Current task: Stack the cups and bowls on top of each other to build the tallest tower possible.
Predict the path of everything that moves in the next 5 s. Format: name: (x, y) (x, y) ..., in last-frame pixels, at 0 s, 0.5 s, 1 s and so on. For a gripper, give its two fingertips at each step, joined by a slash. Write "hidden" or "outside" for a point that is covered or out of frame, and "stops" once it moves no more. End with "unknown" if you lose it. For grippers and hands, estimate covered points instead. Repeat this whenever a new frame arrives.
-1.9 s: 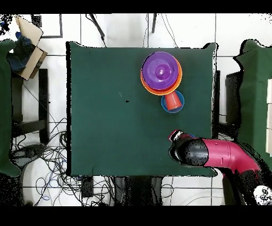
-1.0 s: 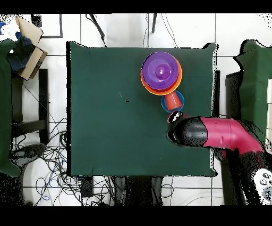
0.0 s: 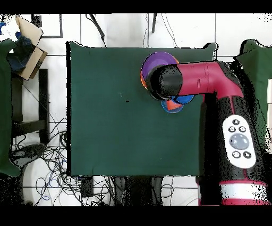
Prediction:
small blue bowl: (184, 93) (180, 95) (184, 99) (184, 96) (183, 87) (178, 83) (173, 83) (174, 84) (178, 82) (178, 80) (174, 81)
gripper: (173, 82)/(173, 82) (172, 85)/(172, 85) (175, 89)/(175, 89) (175, 85)/(175, 85) (175, 76)/(175, 76) (170, 71)/(170, 71) (162, 72)/(162, 72) (165, 76)/(165, 76) (171, 74)/(171, 74) (171, 70)/(171, 70) (166, 71)/(166, 71)

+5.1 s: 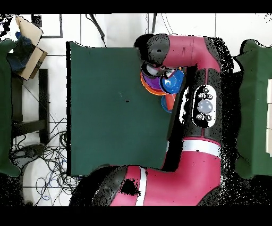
small blue bowl: (173, 81) (170, 81) (168, 81) (165, 82) (161, 85) (163, 84) (172, 79) (173, 76) (167, 75) (164, 77) (168, 80)
gripper: (165, 71)/(165, 71) (162, 71)/(162, 71) (160, 70)/(160, 70) (158, 72)/(158, 72) (153, 75)/(153, 75) (154, 75)/(154, 75) (164, 71)/(164, 71) (166, 67)/(166, 67) (157, 63)/(157, 63) (154, 65)/(154, 65) (160, 69)/(160, 69)

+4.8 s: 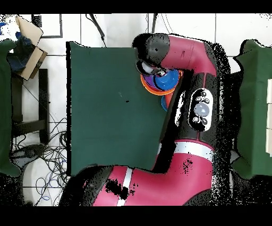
small blue bowl: (166, 78) (170, 82) (172, 81) (172, 79) (171, 77) (170, 77) (167, 78) (163, 78) (162, 79) (166, 82) (168, 86)
gripper: (160, 68)/(160, 68) (164, 72)/(164, 72) (164, 71)/(164, 71) (164, 67)/(164, 67) (164, 67)/(164, 67) (162, 67)/(162, 67) (159, 68)/(159, 68) (154, 68)/(154, 68) (154, 69)/(154, 69) (160, 74)/(160, 74) (162, 78)/(162, 78)

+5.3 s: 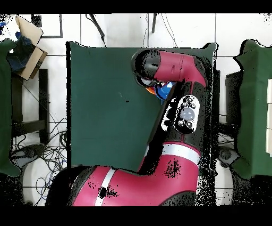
small blue bowl: (167, 88) (166, 83) (165, 81) (165, 80) (167, 77) (168, 75) (167, 77) (167, 77) (169, 77) (168, 77) (167, 91)
gripper: (160, 78)/(160, 78) (159, 72)/(159, 72) (158, 70)/(158, 70) (159, 67)/(159, 67) (160, 65)/(160, 65) (159, 59)/(163, 63) (158, 58)/(164, 64) stops

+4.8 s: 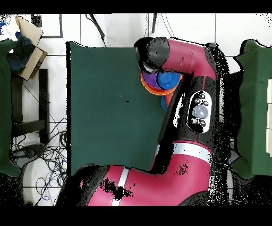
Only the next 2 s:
small blue bowl: (169, 78) (164, 102) (155, 105) (152, 108) (143, 108)

